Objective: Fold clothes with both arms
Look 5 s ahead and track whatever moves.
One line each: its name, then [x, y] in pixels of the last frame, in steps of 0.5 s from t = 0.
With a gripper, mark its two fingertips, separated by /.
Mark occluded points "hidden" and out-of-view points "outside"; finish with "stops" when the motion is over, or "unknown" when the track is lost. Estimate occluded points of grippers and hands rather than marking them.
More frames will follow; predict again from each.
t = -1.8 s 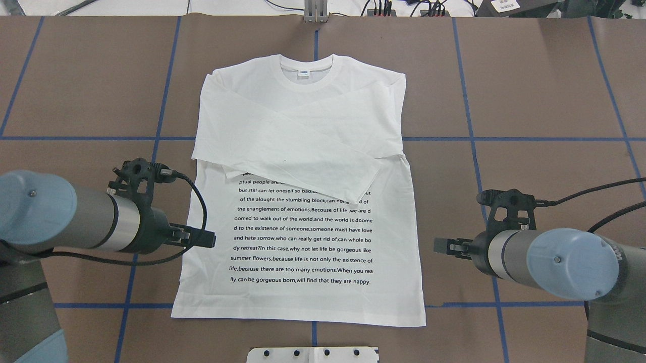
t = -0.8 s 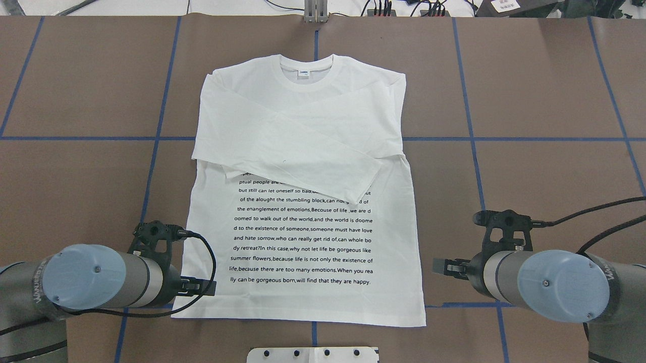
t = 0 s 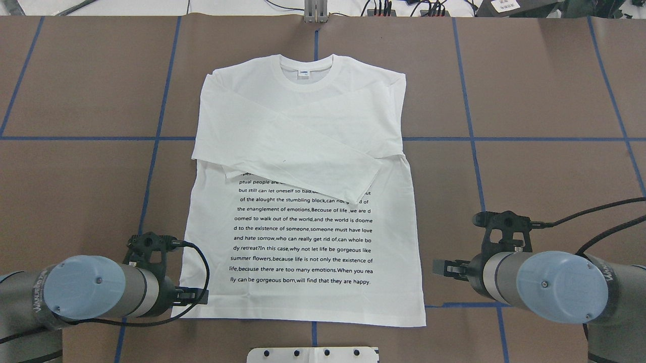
robot's left gripper: [165, 297]/[203, 298] [167, 300]/[203, 299] [170, 301]/[203, 301] [175, 309]/[200, 310] [185, 311]/[195, 311] [192, 311]/[194, 311] [201, 310]/[203, 311] [205, 310]/[207, 310] stops
robot's right gripper: [441, 267]/[484, 273] [440, 269]/[483, 274] [440, 269]/[483, 274] [441, 269]/[484, 275] [441, 269]/[484, 275] [440, 271]/[482, 278] [424, 281]/[465, 290] [407, 295]/[442, 303] [404, 304]/[435, 311] [407, 308]/[435, 314] [408, 312]/[431, 316]

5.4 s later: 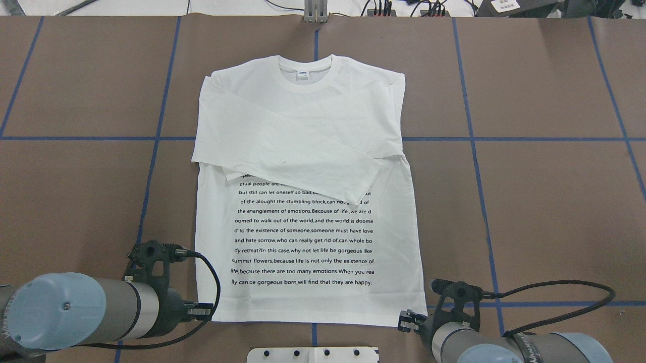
white printed T-shirt: [306, 195] [307, 200] [309, 204] [311, 209] [312, 218] [312, 173] [311, 163] [309, 155] stops
robot's left gripper: [205, 310]/[207, 310] [205, 310]/[207, 310] [207, 312]/[209, 312] [200, 333]/[201, 333] [207, 280]/[209, 280] [212, 160]/[214, 160] [196, 100]/[198, 100] [209, 94]/[211, 94] [206, 96]/[208, 96] [200, 103]/[202, 103] [204, 107]/[205, 107]
robot's right gripper: [408, 314]/[430, 318] [418, 316]/[419, 317] [422, 313]/[424, 313] [440, 312]/[442, 313] [447, 265]/[449, 266] [443, 170]/[445, 170] [436, 118]/[438, 118] [412, 96]/[414, 96] [411, 98]/[412, 99] [412, 105]/[413, 105] [407, 104]/[409, 104]

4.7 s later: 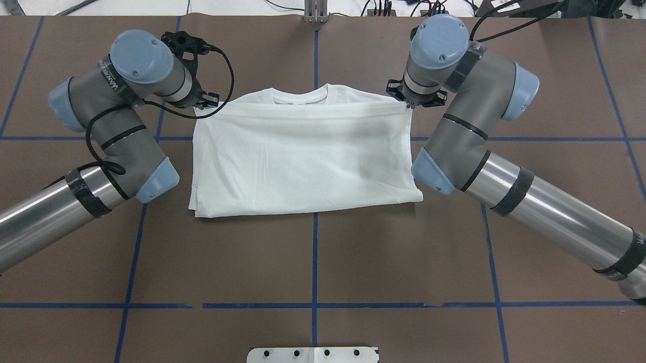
white printed T-shirt: [305, 153] [305, 153] [305, 153] [305, 153] [305, 153] [305, 153] [305, 153] [302, 152] [281, 145] [255, 134] [245, 122]
robot's left gripper: [201, 106]/[203, 106] [205, 108]/[207, 108] [195, 112]/[214, 118] [172, 134]/[205, 146] [187, 185]/[220, 196] [191, 196]/[222, 207] [205, 203]/[213, 205] [204, 200]/[204, 200] [155, 143]/[156, 143] [150, 73]/[150, 73] [165, 36]/[168, 37]
robot's right gripper: [409, 105]/[411, 105] [406, 103]/[408, 104] [396, 96]/[414, 100] [402, 82]/[440, 88] [403, 79]/[441, 85] [403, 79]/[440, 85] [402, 80]/[440, 86] [402, 80]/[440, 86] [402, 80]/[440, 86] [401, 79]/[439, 86] [396, 80]/[434, 86]

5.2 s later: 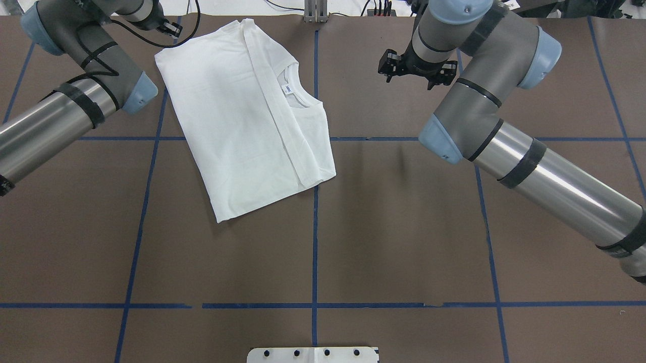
white printed T-shirt: [243, 118] [243, 118] [243, 118] [243, 118] [243, 118] [243, 118] [248, 121] [273, 133] [322, 153] [330, 157] [330, 157]
robot's left gripper: [164, 30]/[172, 35] [148, 26]/[177, 40] [143, 28]/[175, 43] [141, 31]/[172, 46] [141, 32]/[172, 47] [141, 32]/[172, 47] [140, 33]/[171, 48] [141, 34]/[172, 49] [142, 34]/[173, 49] [145, 39]/[175, 54] [146, 52]/[175, 65]
robot's right gripper: [388, 79]/[425, 86] [332, 74]/[366, 85] [303, 85]/[334, 97] [300, 96]/[328, 106] [301, 100]/[328, 109] [304, 102]/[319, 107] [305, 104]/[306, 104] [342, 127]/[343, 128] [392, 157]/[393, 157] [385, 166]/[403, 170] [344, 168]/[382, 175]

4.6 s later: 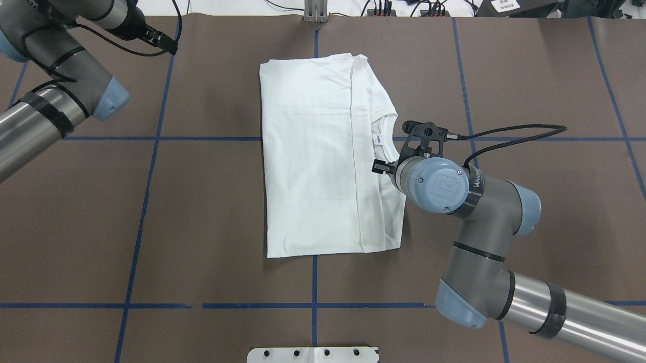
robot's left gripper: [145, 42]/[175, 56] [146, 53]/[174, 66] [142, 57]/[170, 70] [141, 58]/[170, 71] [141, 58]/[170, 71] [141, 57]/[170, 71] [141, 56]/[170, 69] [140, 56]/[169, 69] [144, 56]/[173, 68] [162, 74]/[193, 81] [208, 162]/[240, 165]
robot's right gripper: [377, 164]/[400, 169] [340, 176]/[378, 182] [339, 195]/[375, 193] [350, 200]/[386, 195] [356, 202]/[392, 197] [362, 205]/[398, 199] [394, 214]/[431, 204] [438, 221]/[476, 209] [431, 193]/[471, 185] [437, 186]/[474, 186] [449, 190]/[486, 194]

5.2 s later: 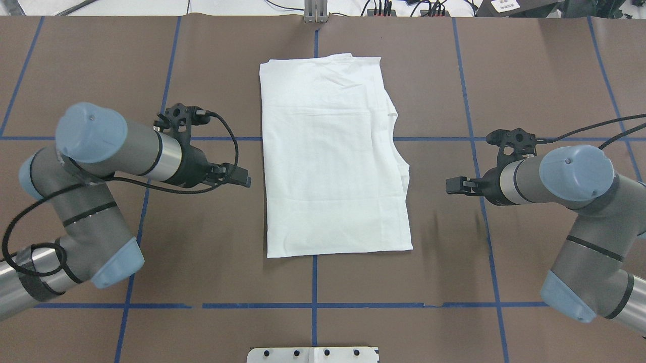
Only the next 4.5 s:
robot's left gripper: [219, 185]/[252, 186] [240, 227]/[275, 227] [256, 246]/[283, 246] [265, 248]/[285, 248] [270, 249]/[286, 249] [273, 250]/[283, 250] [280, 250]/[280, 250] stops
robot's right gripper: [450, 190]/[486, 194] [449, 189]/[485, 194] [449, 189]/[485, 194] [450, 190]/[486, 194] [450, 190]/[486, 194] [449, 190]/[485, 194] [429, 186]/[466, 200] [384, 205]/[415, 232] [368, 208]/[395, 238] [371, 214]/[393, 245]

